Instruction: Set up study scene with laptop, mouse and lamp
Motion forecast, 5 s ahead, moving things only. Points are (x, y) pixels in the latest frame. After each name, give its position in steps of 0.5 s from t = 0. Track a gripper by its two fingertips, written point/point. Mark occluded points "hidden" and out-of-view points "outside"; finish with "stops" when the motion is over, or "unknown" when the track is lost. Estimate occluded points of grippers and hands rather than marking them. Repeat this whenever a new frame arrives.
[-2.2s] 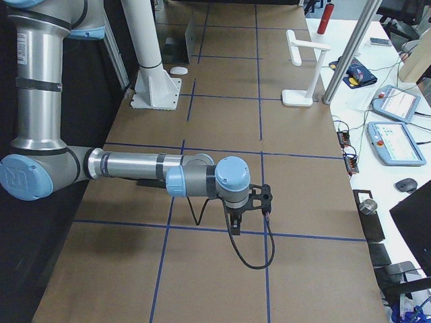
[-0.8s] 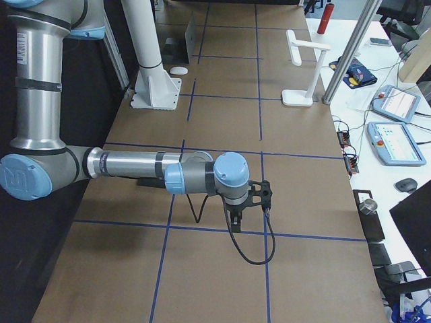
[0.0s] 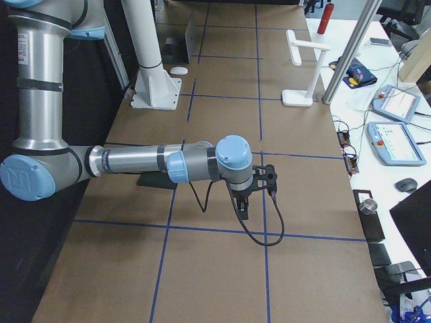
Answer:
robot's left gripper: outside outside outside outside (204, 6)/(215, 11) (195, 15)/(208, 19) (191, 16)/(203, 20) (186, 18)/(198, 22) (183, 20)/(196, 24) (183, 21)/(195, 25) (189, 24)/(193, 25)
robot's right gripper: (243, 189)/(245, 214) (247, 187)/(249, 211) (248, 188)/(251, 212) (252, 187)/(252, 212) (252, 183)/(253, 207) (252, 179)/(253, 203) (254, 175)/(257, 199) (257, 173)/(259, 197) stops

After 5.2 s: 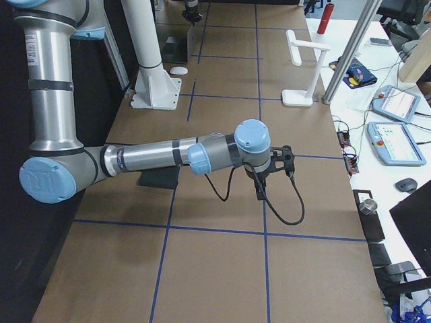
grey open laptop: (181, 45) (195, 43) (208, 42) (222, 47) (234, 58) (241, 72) (244, 79) (246, 85) (247, 90) stops
robot's left gripper: (193, 23)/(193, 24) (202, 16)/(203, 16) (216, 11)/(217, 11) (234, 16)/(235, 16) (248, 27)/(249, 27) (257, 41)/(258, 41) (262, 56)/(263, 56) (264, 61)/(265, 61) (263, 62)/(265, 62) (255, 61)/(269, 60) (246, 53)/(262, 54)

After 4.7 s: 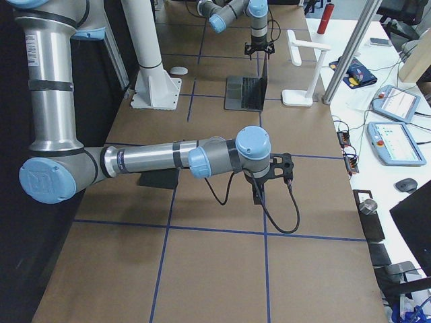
robot's left gripper: (252, 58)/(268, 57) (239, 48)/(255, 50) (218, 41)/(229, 47) (208, 43)/(216, 50) (206, 46)/(210, 54) (206, 47)/(207, 55) stops
robot's right gripper: (258, 174)/(259, 198) (250, 165)/(249, 188) (230, 153)/(226, 172) (215, 144)/(210, 161) (199, 143)/(194, 160) (190, 147)/(184, 163) (178, 154)/(172, 169) (172, 168)/(166, 184) (168, 173)/(162, 189) (166, 176)/(161, 190) (163, 181)/(162, 186)

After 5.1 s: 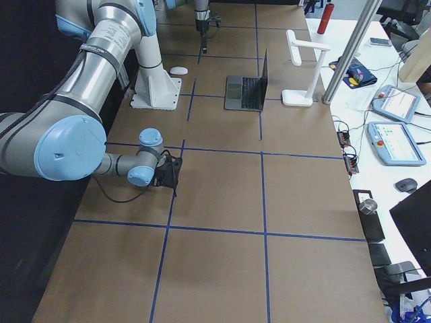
black mouse pad: (159, 174) (169, 162) (179, 150) (192, 139) (213, 130) (234, 121) (238, 122) (241, 123) stops
robot's left gripper: (205, 45)/(205, 52) (205, 45)/(205, 52) (205, 45)/(205, 52) (204, 43)/(205, 51) (203, 41)/(204, 48) (203, 38)/(203, 46) (203, 38)/(203, 45) (201, 40)/(201, 48) (192, 47)/(191, 54) (185, 56)/(183, 64) (181, 61)/(178, 69)
robot's right gripper: (163, 182)/(162, 185) (165, 174)/(165, 174) (181, 154)/(181, 155) (200, 137)/(200, 138) (220, 125)/(220, 126) (239, 121)/(239, 121) (245, 121)/(245, 121) (248, 115)/(246, 124) (255, 113)/(253, 127) stops

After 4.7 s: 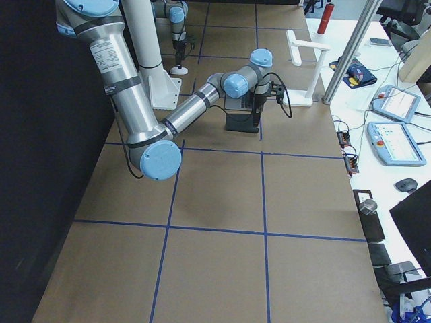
white computer mouse: (178, 71) (178, 71) (178, 71) (178, 71) (178, 71) (180, 70) (184, 69) (191, 68) (206, 70) (220, 83) (233, 98)
robot's left gripper: (183, 59)/(180, 67) (180, 62)/(177, 71) (178, 64)/(175, 72) (178, 64)/(176, 73) (180, 65)/(178, 73) (182, 66)/(180, 73) (183, 67)/(182, 73) (194, 63)/(193, 68) (210, 65)/(209, 70) (227, 83)/(226, 88) (240, 100)/(240, 105)
robot's right gripper: (256, 111)/(255, 126) (256, 112)/(256, 127) (256, 113)/(256, 127) (256, 113)/(256, 128) (256, 114)/(255, 128) (256, 114)/(255, 129) (256, 115)/(256, 129) (254, 122)/(255, 137) (247, 144)/(249, 161) (231, 171)/(233, 192) (226, 177)/(228, 199)

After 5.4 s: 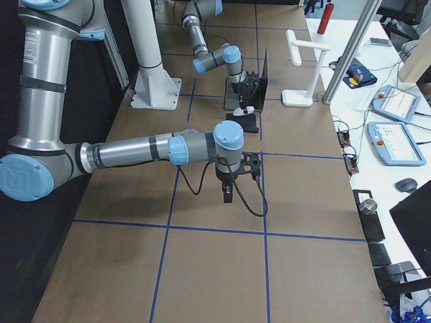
white computer mouse: (244, 110) (244, 114) (244, 118) stops
robot's left gripper: (247, 106)/(246, 112) (248, 108)/(248, 114) (248, 105)/(248, 114) (245, 99)/(245, 107) (237, 76)/(236, 84) (239, 53)/(237, 60) (243, 33)/(241, 40) (249, 8)/(246, 15) outside outside outside
robot's right gripper: (226, 178)/(227, 200) (226, 178)/(228, 199) (227, 177)/(229, 198) (227, 178)/(229, 200) (218, 191)/(220, 214) (210, 209)/(210, 233) (210, 211)/(209, 236) (212, 208)/(211, 233) (215, 206)/(215, 230) stops

